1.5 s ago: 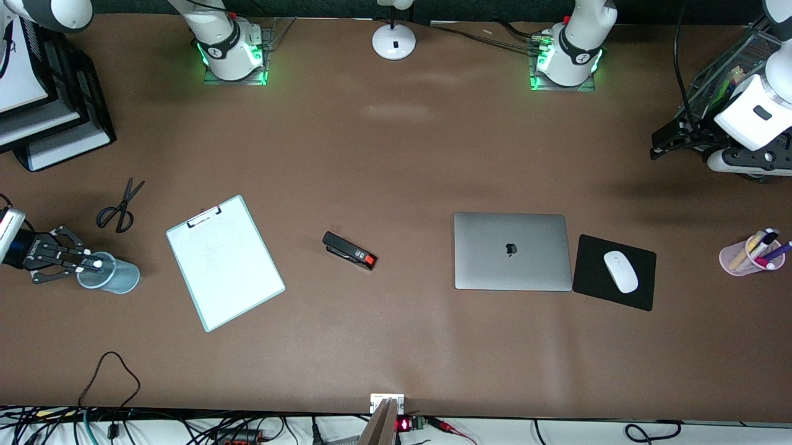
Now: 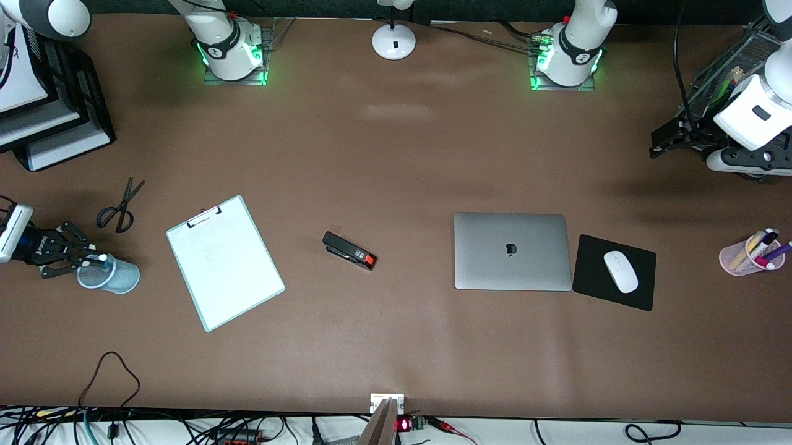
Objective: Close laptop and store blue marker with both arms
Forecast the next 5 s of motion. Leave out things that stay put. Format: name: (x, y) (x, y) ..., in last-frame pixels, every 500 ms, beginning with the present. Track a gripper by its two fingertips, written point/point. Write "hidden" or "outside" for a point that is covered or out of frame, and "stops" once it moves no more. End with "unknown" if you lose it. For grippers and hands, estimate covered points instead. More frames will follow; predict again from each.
robot's right gripper: (107, 263)/(109, 256) (111, 265)/(114, 258) (104, 274)/(109, 261) (74, 277)/(89, 240) (46, 250)/(60, 208) (67, 242)/(86, 200) (98, 229)/(133, 197) (121, 208)/(164, 198) (42, 178)/(90, 179) (28, 147)/(79, 149) (24, 135)/(75, 137)

